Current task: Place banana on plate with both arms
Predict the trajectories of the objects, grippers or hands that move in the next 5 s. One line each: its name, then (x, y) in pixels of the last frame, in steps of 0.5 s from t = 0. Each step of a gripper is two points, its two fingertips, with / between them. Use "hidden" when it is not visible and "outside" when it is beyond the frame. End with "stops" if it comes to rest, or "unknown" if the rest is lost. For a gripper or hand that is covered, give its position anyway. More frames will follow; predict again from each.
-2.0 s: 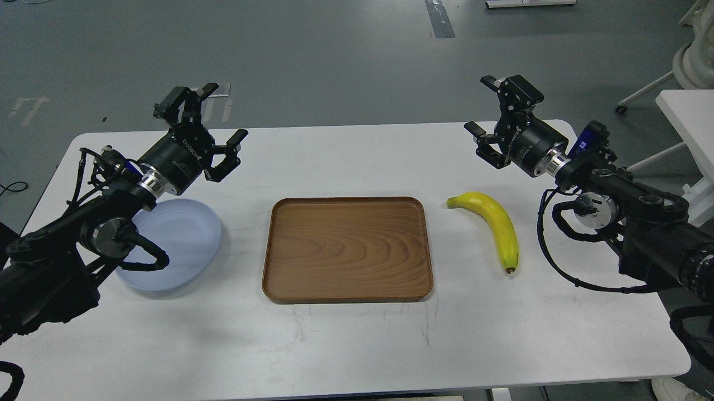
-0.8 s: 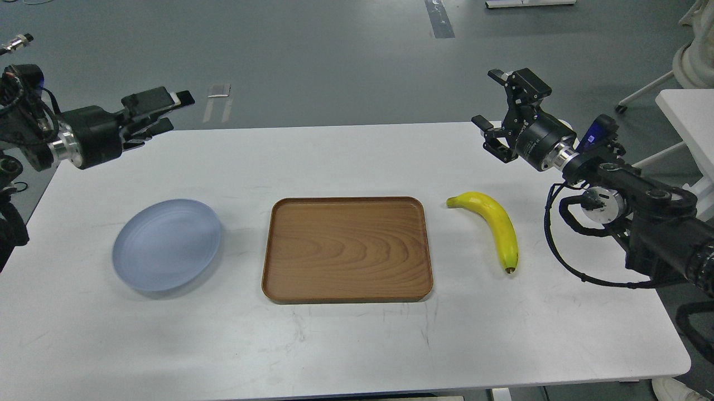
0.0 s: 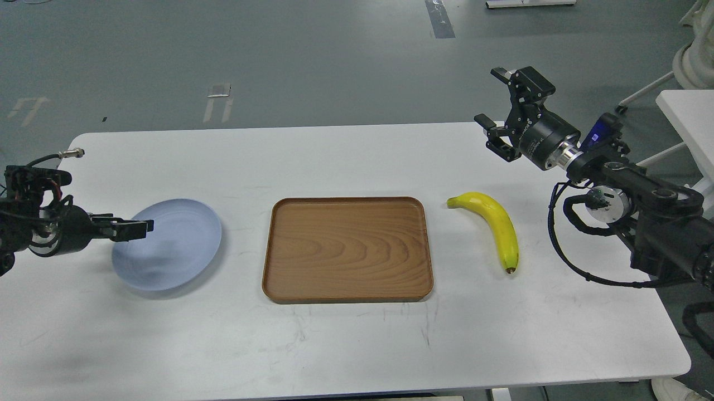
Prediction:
light blue plate: (167, 245) (172, 245) (193, 238) (247, 200) (331, 222) (344, 236) (347, 239) (349, 241) stops
robot's left gripper: (153, 226)/(119, 222) (138, 236)/(138, 236) (141, 227)/(141, 227) (205, 173)/(205, 173) (300, 195)/(300, 195) (309, 207)/(309, 207) (314, 210)/(314, 210) (328, 217)/(299, 206) (317, 156)/(287, 160) (190, 76)/(207, 119) (144, 104)/(173, 143)
robot's right gripper: (498, 69)/(480, 112) (498, 69)/(480, 112) (498, 69)/(480, 112) (514, 58)/(495, 103) (536, 50)/(515, 96) (540, 49)/(519, 95) (540, 50)/(519, 95) (543, 50)/(522, 95) (542, 50)/(522, 96) (540, 51)/(520, 97) (515, 70)/(515, 111)

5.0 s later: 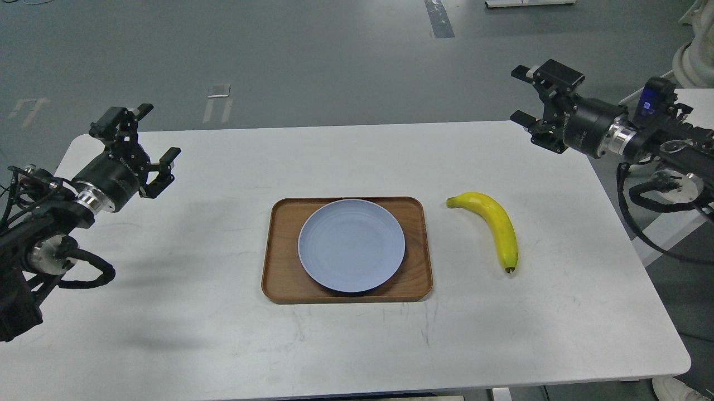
yellow banana: (492, 225) (492, 225) (492, 225) (492, 225) (494, 224) (444, 179) (380, 211) (365, 225) (366, 219) (361, 233) (360, 234)
robot's left gripper: (144, 104)/(173, 143) (142, 104)/(171, 143) (134, 103)/(162, 143) (124, 101)/(153, 141) (121, 99)/(151, 139) (121, 93)/(151, 134) (116, 92)/(147, 133) (117, 93)/(147, 134) (116, 93)/(147, 133) (113, 92)/(144, 133) (106, 89)/(138, 130)
robot's right gripper: (518, 68)/(515, 110) (484, 169)/(518, 168) (487, 216)/(522, 203) (485, 224)/(506, 216) (496, 223)/(500, 221) (451, 176)/(456, 173) (379, 213)/(384, 210) (365, 228)/(372, 224) (366, 218)/(375, 214) (359, 223)/(386, 211) (344, 161)/(378, 164)

